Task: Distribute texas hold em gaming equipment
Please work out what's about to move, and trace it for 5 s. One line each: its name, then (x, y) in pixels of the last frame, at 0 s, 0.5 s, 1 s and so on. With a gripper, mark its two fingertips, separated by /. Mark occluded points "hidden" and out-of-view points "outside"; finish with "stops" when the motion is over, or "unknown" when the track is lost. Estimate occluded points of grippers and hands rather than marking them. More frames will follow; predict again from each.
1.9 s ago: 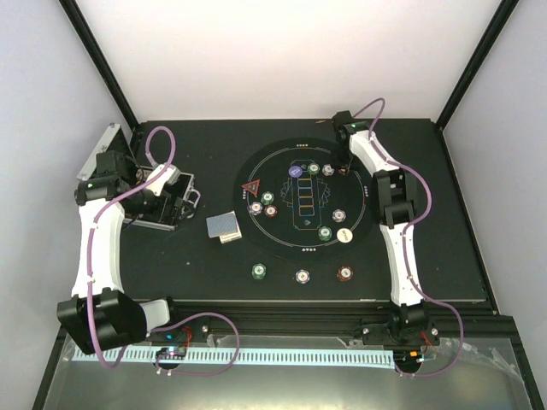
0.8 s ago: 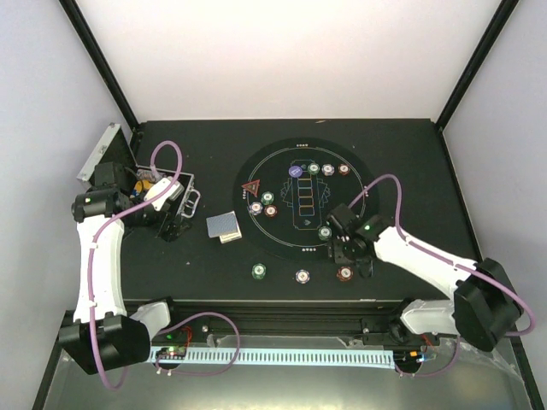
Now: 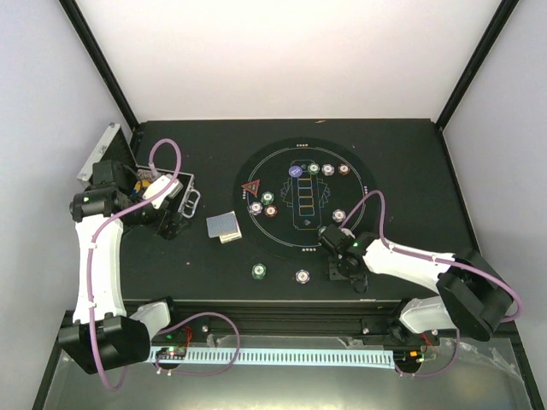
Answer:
left gripper: (187, 219)/(178, 234) (187, 219)/(178, 234) (187, 219)/(178, 234) (187, 219)/(178, 234) (187, 219)/(178, 235) (187, 220)/(178, 235) (188, 220)/(178, 235) (188, 221)/(179, 236) (190, 224)/(179, 239) (189, 228)/(179, 242) (193, 228)/(188, 244)
right gripper: (334, 276)/(353, 276) (334, 276)/(352, 276) (334, 276)/(352, 276) (334, 275)/(352, 275) (335, 275)/(351, 275) (335, 275)/(351, 275) (336, 274)/(351, 274) (339, 262)/(355, 262) (351, 229)/(367, 228) (352, 226)/(366, 225) (348, 214)/(364, 214)

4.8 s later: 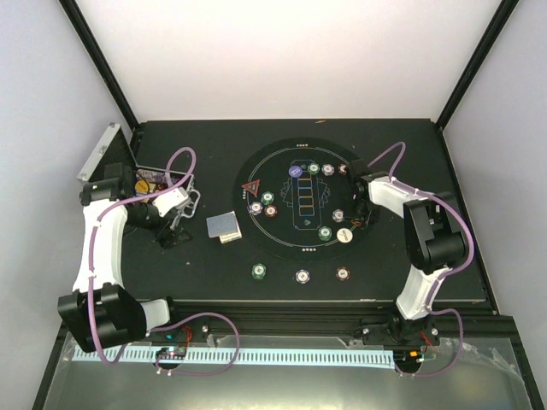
left gripper: (189, 230)/(182, 244) (198, 226)/(198, 243) (205, 221)/(207, 243) (212, 216)/(216, 242) stops
right gripper: (350, 222)/(364, 221) (344, 203)/(364, 203) (331, 216)/(351, 217) (317, 229)/(337, 230) (313, 234)/(333, 235) (312, 236)/(332, 237) (312, 238)/(332, 238) (312, 239)/(332, 239) (311, 242)/(330, 240) (308, 242)/(326, 242) (306, 243)/(322, 243)

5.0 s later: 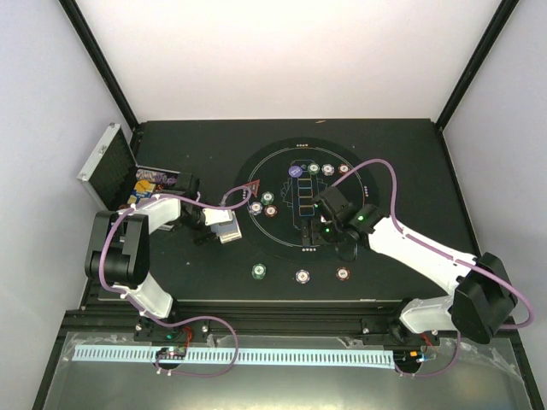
blue-backed card deck: (222, 225) (222, 225) (221, 225) (219, 225) (229, 227) (233, 233) (233, 239) (233, 244) (231, 248) stops
blue-backed playing card: (222, 225) (222, 225) (221, 225) (219, 225) (229, 227) (234, 232) (236, 238) (237, 245) (233, 248) (230, 250) (229, 250)
left gripper: (215, 214)/(219, 239) (215, 215)/(219, 238) (214, 215)/(218, 238) (212, 216)/(215, 239) (221, 217)/(224, 242) (225, 222)/(228, 247) (226, 228)/(229, 253) (227, 233)/(229, 258) (226, 238)/(230, 263) stops
right gripper: (306, 243)/(321, 243) (304, 244)/(319, 243) (302, 244)/(316, 243) (291, 242)/(302, 244) (262, 234)/(274, 240) (250, 236)/(261, 242) (244, 240)/(253, 246) (237, 244)/(245, 251) (235, 248)/(242, 253) stops

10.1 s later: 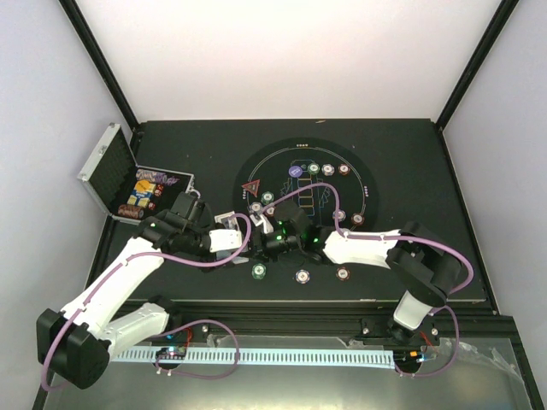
blue-backed playing card: (232, 251) (232, 249) (232, 249) (231, 249) (230, 250) (229, 253) (230, 253) (233, 252) (236, 251) (246, 236) (260, 224)
right gripper: (237, 252)/(240, 256) (238, 252)/(242, 255) (241, 252)/(244, 255) (242, 252)/(244, 255) (242, 252)/(245, 255) (244, 251)/(246, 254) (244, 250)/(246, 253) (245, 249)/(247, 252) (247, 247)/(248, 250) (255, 231)/(256, 234) (269, 218)/(270, 220)

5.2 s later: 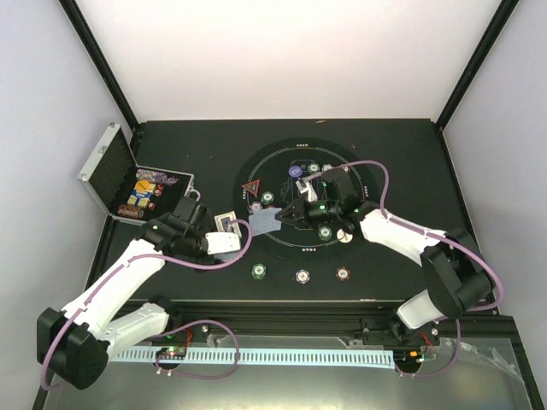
blue-backed playing card: (265, 221) (258, 233) (246, 243) (240, 241) stops
right gripper: (274, 215)/(275, 218) (266, 226)/(267, 229) (255, 236)/(256, 238) (251, 234)/(252, 237) (251, 236)/(252, 238) (250, 237)/(251, 240) (250, 236)/(251, 239) (248, 237)/(249, 240) (247, 240)/(248, 242) stops

